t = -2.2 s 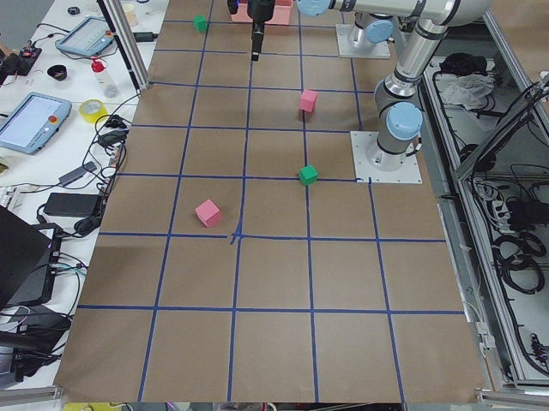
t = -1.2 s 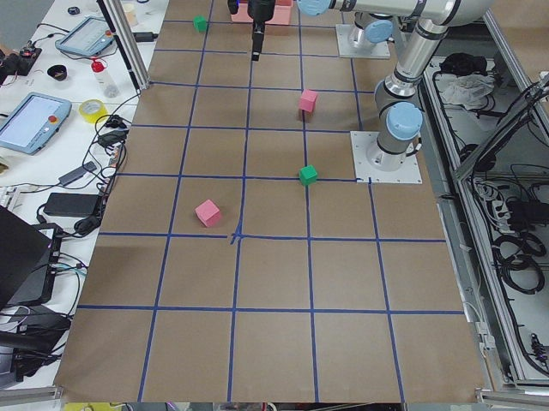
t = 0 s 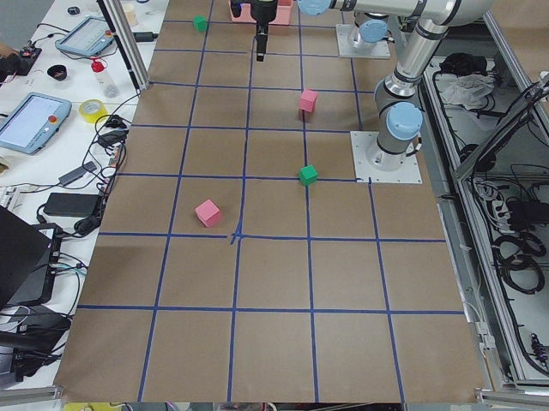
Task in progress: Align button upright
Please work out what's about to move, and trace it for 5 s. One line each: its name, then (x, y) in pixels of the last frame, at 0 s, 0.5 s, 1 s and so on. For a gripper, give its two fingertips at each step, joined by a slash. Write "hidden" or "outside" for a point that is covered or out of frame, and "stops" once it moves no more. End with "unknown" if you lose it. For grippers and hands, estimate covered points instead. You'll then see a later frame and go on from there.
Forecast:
robot's right gripper: outside outside outside (263, 2)/outside (264, 9)/outside (266, 13)/(266, 3) (267, 12)/(267, 6) (267, 5)/(267, 0) outside outside (243, 27)/(244, 22)

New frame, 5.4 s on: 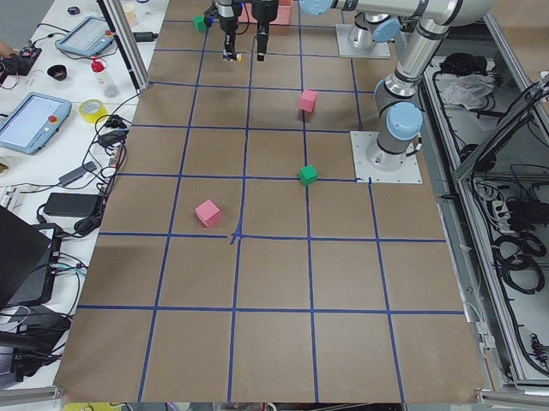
yellow-capped push button: (232, 57) (232, 71) (233, 84) stops
robot's left gripper: (260, 61)/(261, 44) (260, 62)/(261, 44) (260, 62)/(261, 44) (257, 64)/(258, 47) (251, 66)/(252, 49) (247, 72)/(249, 55) (240, 79)/(242, 62) (234, 79)/(236, 63) (230, 82)/(232, 66) (231, 90)/(233, 75) (232, 94)/(233, 80)
robot's right gripper: (233, 58)/(235, 53) (233, 80)/(235, 75) (234, 86)/(235, 81) (236, 88)/(237, 84) (235, 87)/(237, 77) (236, 60)/(238, 49) (247, 9)/outside outside outside stops

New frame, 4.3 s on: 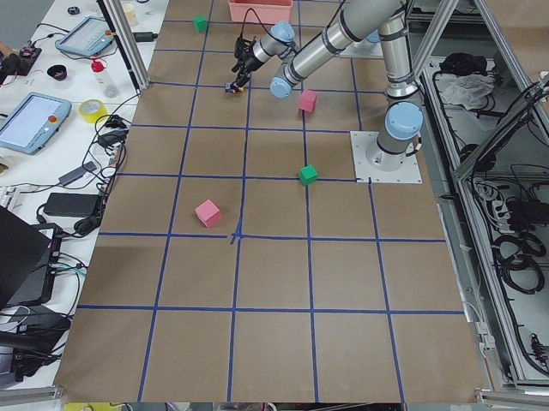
yellow-capped push button: (234, 88) (234, 88) (234, 88) (234, 88) (233, 86) (230, 81) (226, 75) (229, 73) (236, 73) (244, 74) (247, 75)
robot's left gripper: (231, 87)/(232, 72) (232, 93)/(233, 79) (234, 96)/(235, 81) (235, 95)/(237, 82) (236, 93)/(237, 85) (236, 91)/(237, 85) (231, 82)/(232, 76) (229, 77)/(230, 71) (240, 78)/(241, 72) (246, 77)/(246, 71) (245, 77)/(245, 71)

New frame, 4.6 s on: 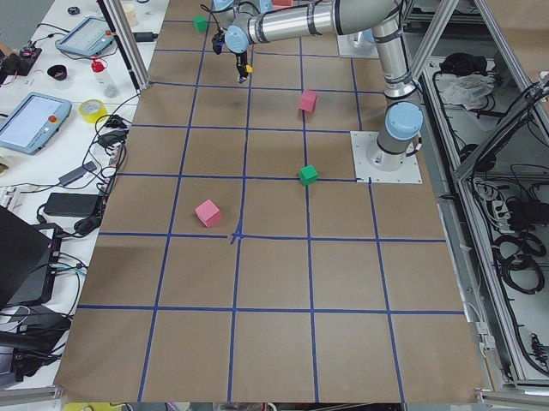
robot's left gripper: (246, 77)/(246, 71) (246, 78)/(246, 72) (252, 80)/(251, 74) (251, 85)/(249, 79) (251, 85)/(246, 75) (242, 80)/(235, 65) (238, 68)/(239, 50) (248, 58)/(254, 40) (239, 58)/(246, 44) (236, 57)/(239, 42) (241, 57)/(243, 41)

